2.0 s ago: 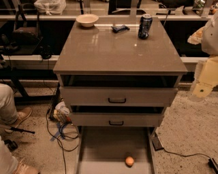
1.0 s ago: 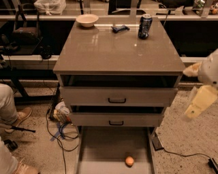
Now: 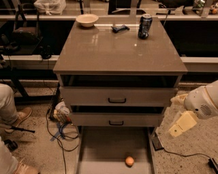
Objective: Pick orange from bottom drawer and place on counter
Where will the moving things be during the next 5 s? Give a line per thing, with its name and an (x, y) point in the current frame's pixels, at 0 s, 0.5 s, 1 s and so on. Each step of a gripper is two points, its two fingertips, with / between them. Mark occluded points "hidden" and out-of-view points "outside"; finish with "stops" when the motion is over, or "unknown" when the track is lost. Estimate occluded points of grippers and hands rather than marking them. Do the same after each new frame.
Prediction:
robot gripper: (171, 100)/(167, 136) (168, 106)/(164, 141) (161, 122)/(156, 155) (159, 124)/(153, 156) (158, 127)/(150, 157) (156, 129)/(148, 158) (155, 129)/(147, 159) (147, 135)/(140, 165) (143, 138)/(137, 168) (141, 138)/(135, 168) (138, 139)/(133, 169)

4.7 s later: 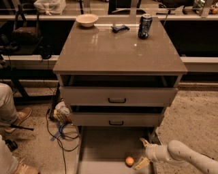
orange: (129, 161) (129, 161) (129, 161) (129, 161) (129, 161) (129, 161) (130, 159) (130, 157) (136, 153) (138, 152) (141, 147)
robot gripper: (140, 139)/(134, 169) (138, 139)/(132, 169) (135, 141)/(130, 170) (134, 142)/(129, 171) (132, 144)/(127, 171) (130, 146)/(126, 170) (128, 149)/(125, 165) (127, 152)/(126, 161) (132, 147)/(131, 157) (135, 146)/(134, 156) (137, 141)/(136, 151)

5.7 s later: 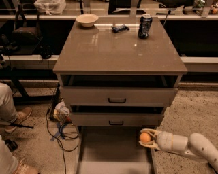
orange: (145, 137) (151, 129) (152, 124) (152, 118) (154, 102) (152, 94) (143, 79) (132, 62) (121, 52) (115, 47) (113, 47)
robot gripper: (141, 131)/(139, 142) (147, 122)/(144, 133) (148, 117)/(146, 129) (148, 110)/(146, 123) (149, 94)/(146, 107) (146, 85)/(143, 99) (138, 71)/(135, 85) (126, 54)/(123, 67) (116, 45)/(113, 57) (111, 41)/(107, 51) (109, 41)/(106, 51)

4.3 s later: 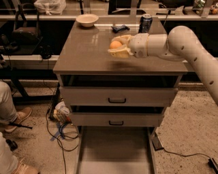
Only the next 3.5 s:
orange: (116, 47) (114, 47) (110, 46) (106, 45) (104, 43) stops
robot gripper: (111, 40)/(108, 51) (109, 41)/(106, 51) (106, 40)/(103, 50) (103, 39)/(99, 48) (102, 38)/(98, 46) (105, 36)/(97, 47) (119, 32)/(103, 50) (130, 29)/(109, 50)

